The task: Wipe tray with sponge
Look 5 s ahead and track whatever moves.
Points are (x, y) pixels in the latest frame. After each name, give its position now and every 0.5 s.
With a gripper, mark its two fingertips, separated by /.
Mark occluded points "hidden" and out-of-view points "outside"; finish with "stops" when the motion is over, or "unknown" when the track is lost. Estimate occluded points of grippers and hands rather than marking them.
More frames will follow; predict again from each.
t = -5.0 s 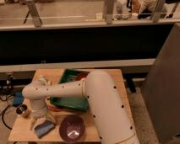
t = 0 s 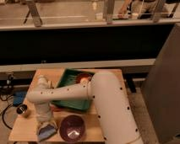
blue sponge: (47, 133) (47, 130) (47, 128) (48, 126) (48, 123) (48, 121) (48, 119) (48, 117) (49, 114) (49, 112) (49, 110)
robot's right gripper: (50, 132)/(43, 134) (50, 132)/(44, 135) (49, 133)/(45, 134) (49, 134)/(45, 135) (49, 135)/(46, 136) (49, 135)/(46, 136) (45, 133)/(41, 134) (42, 124)/(38, 125) (47, 118)/(35, 123) (46, 114)/(43, 115) (51, 110)/(48, 110)

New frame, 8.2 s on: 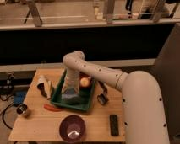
blue sponge: (70, 95) (72, 93) (74, 93) (73, 96) (73, 98) (74, 97) (75, 97) (76, 96) (76, 96) (76, 94) (70, 93)
robot's right gripper: (70, 94)/(69, 94) (73, 93)/(71, 93) (74, 94)/(73, 93) (73, 98)/(72, 98) (74, 98)/(72, 98) (74, 97)/(73, 97) (75, 97)/(74, 96) (76, 96)/(75, 96) (77, 96)/(76, 96) (77, 95)/(76, 95) (70, 92)/(69, 91)

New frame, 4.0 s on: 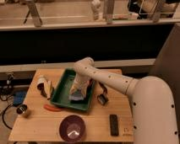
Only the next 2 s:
blue sponge: (76, 96) (76, 94) (70, 93) (64, 96) (65, 101)
robot's right gripper: (77, 96)/(76, 96) (77, 95)/(76, 95) (70, 92)/(69, 91) (62, 97)/(60, 97) (66, 102)/(65, 102)

